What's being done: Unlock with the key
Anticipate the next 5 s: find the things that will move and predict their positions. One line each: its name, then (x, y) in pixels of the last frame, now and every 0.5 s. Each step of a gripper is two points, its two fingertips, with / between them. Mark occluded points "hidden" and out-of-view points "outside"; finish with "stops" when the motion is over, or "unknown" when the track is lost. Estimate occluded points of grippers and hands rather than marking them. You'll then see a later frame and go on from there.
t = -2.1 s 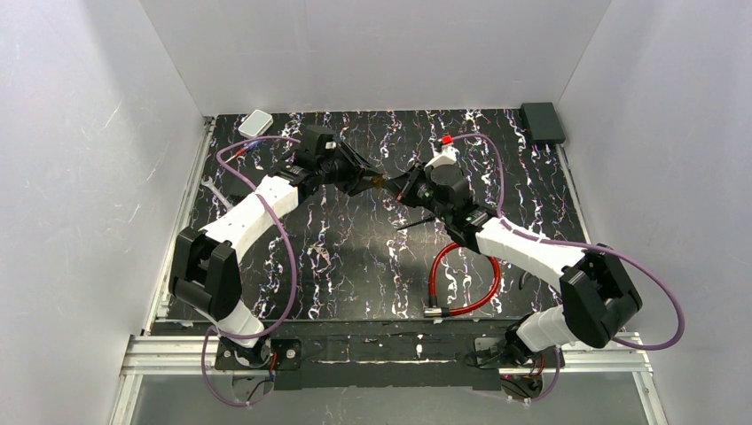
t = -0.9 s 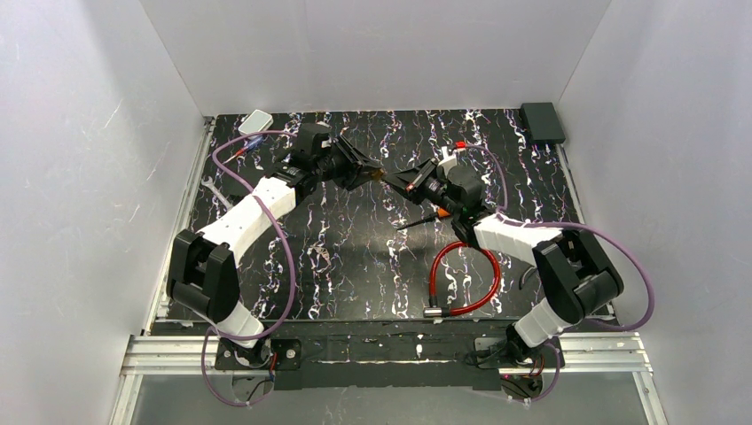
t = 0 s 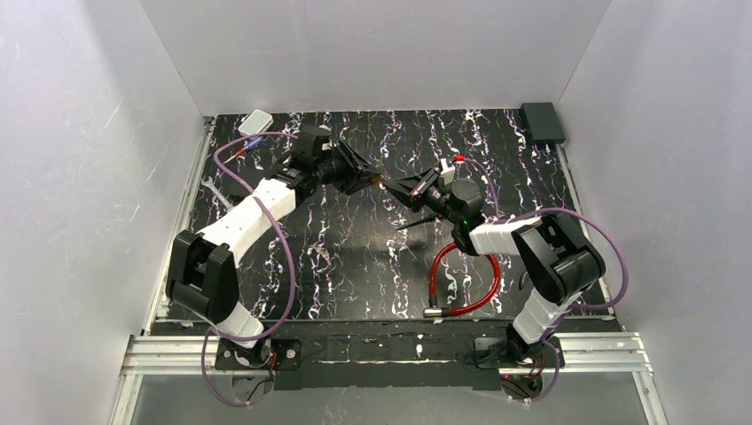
small brass padlock: (376, 180) (380, 195) (381, 196) (381, 196) (381, 196) (383, 190) (386, 186) (385, 187) (380, 183) stops
robot's left gripper: (373, 182)/(380, 173) (378, 198)/(386, 189) (377, 199)/(385, 191) (377, 199)/(385, 191) (378, 199)/(385, 190) (376, 197)/(384, 188) (365, 190)/(384, 172) (371, 187)/(384, 174) (375, 186)/(385, 176) stops
robot's right gripper: (385, 181)/(385, 181) (398, 182)/(405, 188) (383, 207)/(395, 206) (376, 200)/(388, 198) (376, 196)/(384, 195) (378, 195)/(380, 194) (383, 190)/(385, 190) (382, 195)/(384, 195) (380, 192)/(383, 192) (371, 191)/(373, 190) (372, 191)/(374, 190)

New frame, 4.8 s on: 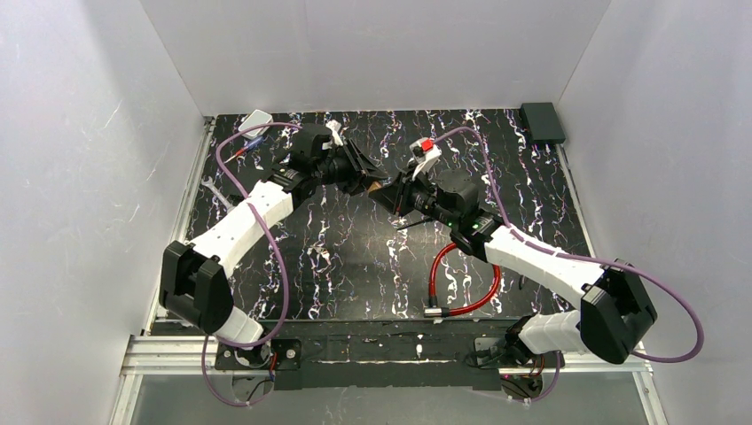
small brass padlock: (377, 186) (377, 187) (378, 189) (379, 192) (381, 199) (383, 202) (384, 207) (383, 218) (366, 221) (349, 217) (344, 212)
robot's left gripper: (380, 183)/(386, 177) (380, 188)/(386, 182) (376, 192)/(388, 181) (375, 193)/(389, 180) (374, 192)/(388, 179) (373, 190)/(385, 177) (375, 186)/(386, 174) (327, 173)/(353, 153) (286, 168)/(316, 151) (279, 169)/(309, 151) (280, 169)/(309, 151)
robot's right gripper: (372, 191)/(374, 190) (374, 195)/(376, 193) (376, 194)/(378, 192) (378, 200)/(381, 198) (381, 207)/(383, 205) (382, 207)/(384, 205) (383, 216)/(385, 214) (380, 226)/(382, 225) (356, 221)/(358, 220) (338, 213)/(340, 214) (343, 203)/(357, 207)

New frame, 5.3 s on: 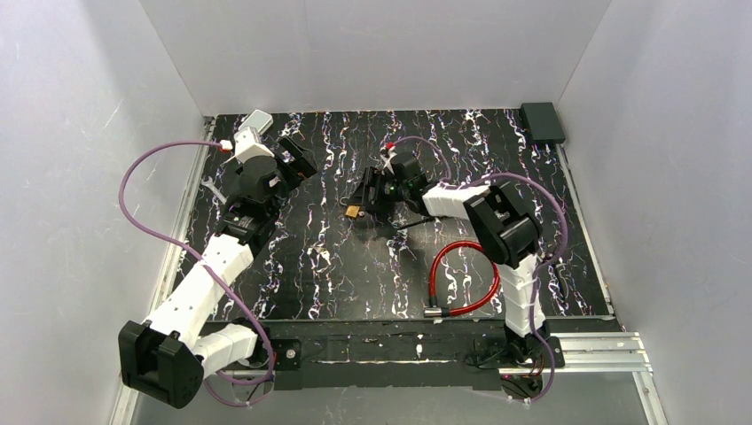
red cable lock: (463, 279) (463, 279) (463, 279) (461, 278) (450, 270) (436, 257) (418, 244) (405, 238) stops
robot's left gripper: (280, 169)/(309, 151) (283, 168)/(315, 154) (285, 167)/(318, 156) (285, 167)/(318, 156) (285, 167)/(318, 156) (284, 170)/(317, 158) (284, 170)/(317, 159) (283, 169)/(316, 158) (283, 169)/(316, 158) (279, 169)/(313, 158) (245, 178)/(284, 169)
robot's right gripper: (348, 203)/(365, 207) (378, 210)/(401, 211) (425, 241)/(453, 249) (426, 279)/(448, 282) (429, 276)/(429, 276) (424, 266)/(424, 266) (412, 253)/(412, 253) (391, 248)/(391, 248) (382, 252)/(390, 245) (364, 256)/(378, 240) (327, 257)/(338, 242)

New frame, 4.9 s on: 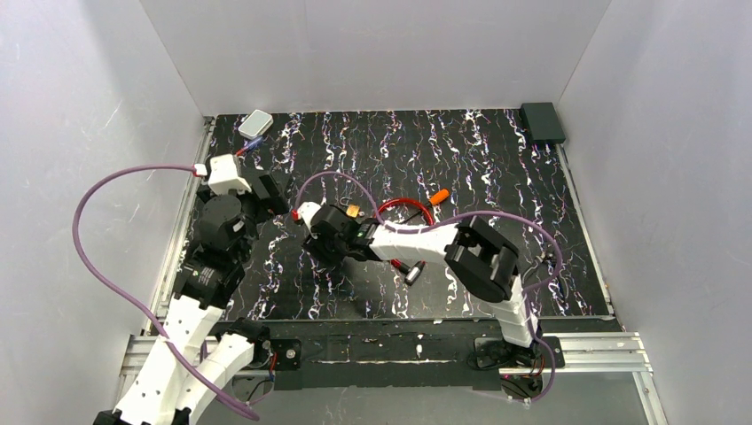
robot's left gripper: (239, 190)/(279, 182) (240, 195)/(280, 188) (240, 195)/(280, 188) (255, 204)/(292, 198) (301, 256)/(321, 240) (326, 274)/(334, 254) (335, 278)/(342, 261) (340, 277)/(346, 262) (336, 273)/(343, 258) stops
robot's right gripper: (321, 260)/(332, 245) (318, 259)/(326, 250) (318, 252)/(318, 252) (339, 260)/(339, 260) (357, 268)/(357, 268) (357, 271)/(357, 271) (356, 273)/(356, 273) (356, 270)/(356, 270) (355, 273)/(366, 266) (353, 269)/(357, 265) (356, 268)/(356, 268)

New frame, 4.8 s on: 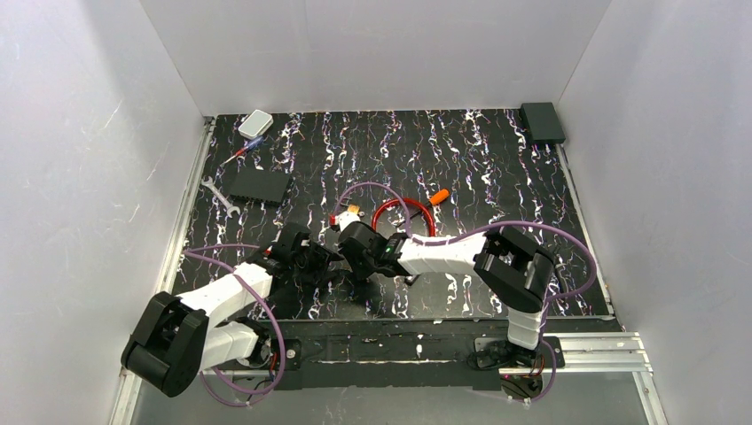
small silver keys on a ring: (341, 267) (340, 267) (342, 267) (345, 267) (346, 270) (348, 273) (349, 265) (349, 243) (360, 238) stops
robot's left gripper: (334, 272)/(341, 258) (335, 272)/(342, 259) (337, 272)/(344, 258) (339, 271)/(345, 257) (342, 270)/(347, 257) (341, 265)/(343, 260) (342, 263)/(343, 261) (342, 245)/(343, 244) (354, 227)/(355, 226) (364, 226)/(365, 226) (366, 225)/(367, 225)
robot's right gripper: (354, 269)/(357, 267) (355, 268)/(355, 268) (351, 268)/(351, 268) (349, 262)/(349, 262) (351, 263)/(351, 263) (350, 263)/(350, 263) (349, 267)/(349, 266) (357, 254)/(374, 247) (356, 257)/(368, 249) (363, 246)/(369, 239) (363, 248)/(368, 241)

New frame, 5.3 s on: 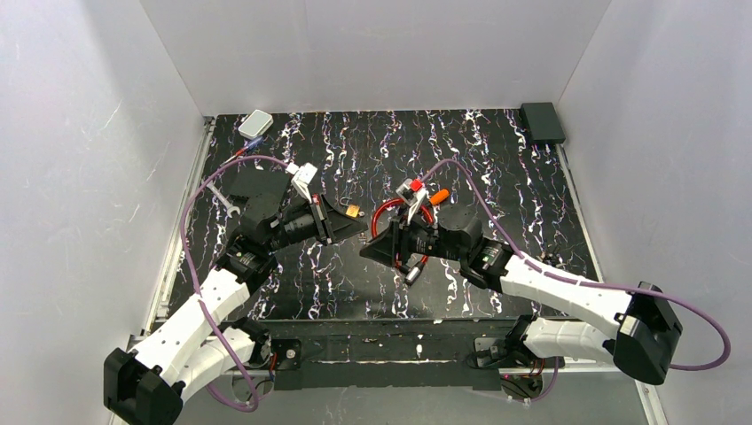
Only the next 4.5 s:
robot's right gripper: (360, 250)/(366, 244) (358, 244)/(362, 239) (359, 244)/(360, 243) (360, 241)/(361, 241) (365, 237)/(365, 237) (358, 232)/(358, 232) (356, 233)/(356, 232) (355, 235)/(355, 235) (358, 242)/(370, 234) (391, 237)/(415, 239)

